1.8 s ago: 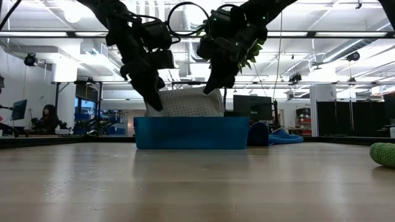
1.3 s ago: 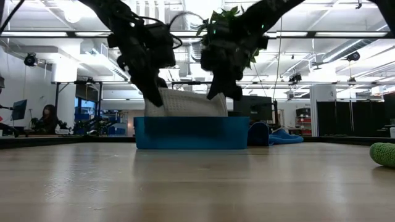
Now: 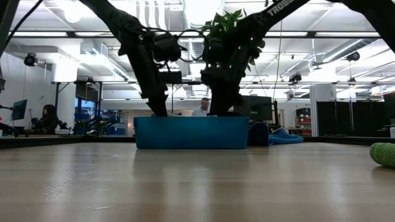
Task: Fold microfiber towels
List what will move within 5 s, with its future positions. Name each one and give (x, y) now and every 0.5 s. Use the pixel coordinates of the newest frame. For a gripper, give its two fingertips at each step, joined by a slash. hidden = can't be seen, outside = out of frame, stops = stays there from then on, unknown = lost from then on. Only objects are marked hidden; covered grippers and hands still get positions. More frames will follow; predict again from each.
teal plastic bin: (191, 133) (191, 133) (191, 133) (191, 133) (191, 133) (191, 133) (191, 133) (191, 133) (191, 133) (188, 133) (180, 133)
blue microfiber towel: (271, 136) (271, 136) (271, 136) (271, 136) (271, 136) (271, 136) (271, 136) (271, 136) (271, 136) (272, 130) (275, 116)
robot's left gripper: (165, 121)/(165, 122) (174, 105)/(174, 104) (165, 136)/(165, 136) (168, 115)/(168, 116) (194, 125)/(194, 125) (203, 137)/(203, 137) (203, 117)/(203, 117) (183, 86)/(183, 85) (168, 83)/(168, 82) (158, 65)/(158, 63) (140, 74)/(140, 73)
robot's right gripper: (211, 114)/(214, 117) (215, 77)/(217, 80) (224, 23)/(225, 27) (254, 14)/(254, 17) (278, 5)/(278, 9) outside/(290, 2) (294, 15)/(294, 18) (284, 80)/(284, 82) (271, 108)/(277, 111) (246, 133)/(254, 131) (260, 105)/(260, 105)

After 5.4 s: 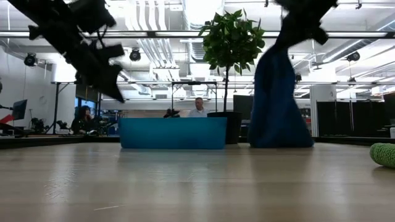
teal plastic bin: (173, 133) (183, 133) (185, 133) (185, 133) (185, 133) (185, 133) (185, 133) (185, 133) (185, 133) (185, 133) hidden
blue microfiber towel: (278, 105) (288, 84) (291, 54) (277, 55) (263, 56) (248, 57) (260, 55) (258, 48) (256, 49) (243, 43) (200, 59)
robot's left gripper: (122, 102)/(123, 102) (127, 133)/(127, 133) (151, 60)/(151, 60) outside outside outside outside (226, 11)/(234, 8) (205, 16)/(205, 15) outside outside
robot's right gripper: (274, 51)/(274, 51) (282, 3)/(282, 3) outside outside outside outside outside outside outside outside outside

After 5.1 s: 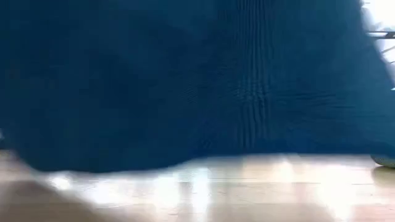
blue microfiber towel: (191, 62) (186, 128) (182, 156) (180, 150) (178, 141) (176, 138) (173, 136) (176, 141) (183, 157) (185, 165) (185, 166)
robot's left gripper: outside (58, 71)/(58, 71) (93, 111)/(93, 111) (107, 113)/(107, 113) (91, 81)/(91, 81) (61, 88)/(61, 88) (36, 96)/(36, 96) (28, 98)/(28, 98) (19, 76)/outside (19, 118)/outside (7, 135)/outside
robot's right gripper: outside (242, 38)/(242, 38) (251, 115)/(251, 115) (243, 118)/(243, 118) (252, 97)/(252, 97) (270, 89)/(270, 89) (283, 88)/(283, 89) (294, 86)/(293, 88) (314, 64)/(301, 89) (329, 99)/(319, 117) (329, 97)/(318, 116)

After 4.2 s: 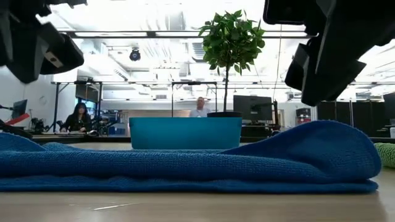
blue microfiber towel: (185, 165) (185, 166) (185, 166) (185, 167) (184, 168) (183, 168) (183, 168) (181, 168) (178, 169) (170, 164) (169, 161)
robot's left gripper: (28, 77)/(7, 63) (10, 125)/outside (24, 137)/(12, 131) (13, 154)/(1, 150) outside outside outside outside outside outside outside
robot's right gripper: (321, 78)/(308, 100) (330, 97)/(318, 117) (330, 97)/(318, 117) (335, 105)/(322, 126) (333, 141)/(328, 147) (315, 125)/(309, 133) (319, 157)/(315, 159) (317, 151)/(316, 151) (308, 168)/(290, 168) (275, 145)/(275, 145) (278, 129)/(277, 129)

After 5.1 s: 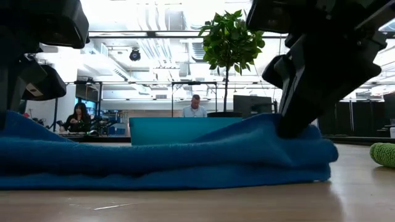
blue microfiber towel: (169, 160) (170, 162) (170, 164) (170, 165) (170, 165) (171, 166) (169, 166) (162, 152) (170, 141) (168, 147) (166, 142)
robot's left gripper: outside outside outside outside outside outside outside (8, 101)/(8, 101) (74, 83)/(74, 83) (114, 95)/(114, 95) (116, 96)/(116, 96)
robot's right gripper: (280, 135)/(280, 135) (282, 143)/(277, 144) (301, 160)/(296, 160) (300, 158)/(299, 158) (290, 143)/(290, 143) (306, 166)/(299, 167) (301, 171)/(299, 171) (286, 119)/(286, 119) (266, 97)/(266, 97) (241, 108)/(241, 108) (244, 97)/(244, 97)

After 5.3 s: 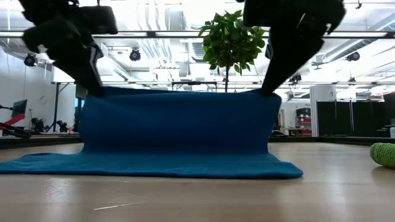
blue microfiber towel: (167, 137) (160, 136) (159, 136) (157, 137) (152, 146) (146, 153) (140, 164) (138, 164) (137, 163) (133, 163) (131, 163)
robot's left gripper: (102, 95)/(102, 95) (71, 98)/(71, 98) (65, 103)/(65, 103) (55, 112)/(55, 112) (40, 120)/(40, 120) (19, 126)/(19, 126) (18, 109)/outside (58, 148)/(57, 148) (51, 162)/(51, 162) outside (62, 130)/(62, 130)
robot's right gripper: (262, 95)/(262, 95) (260, 93)/(260, 93) (267, 93)/(267, 93) (269, 95)/(269, 95) (279, 128)/(279, 128) (278, 118)/(276, 120) (266, 105)/(263, 116) (235, 124)/(237, 129) (258, 161)/(258, 161) (242, 151)/(242, 151) (238, 127)/(238, 127)

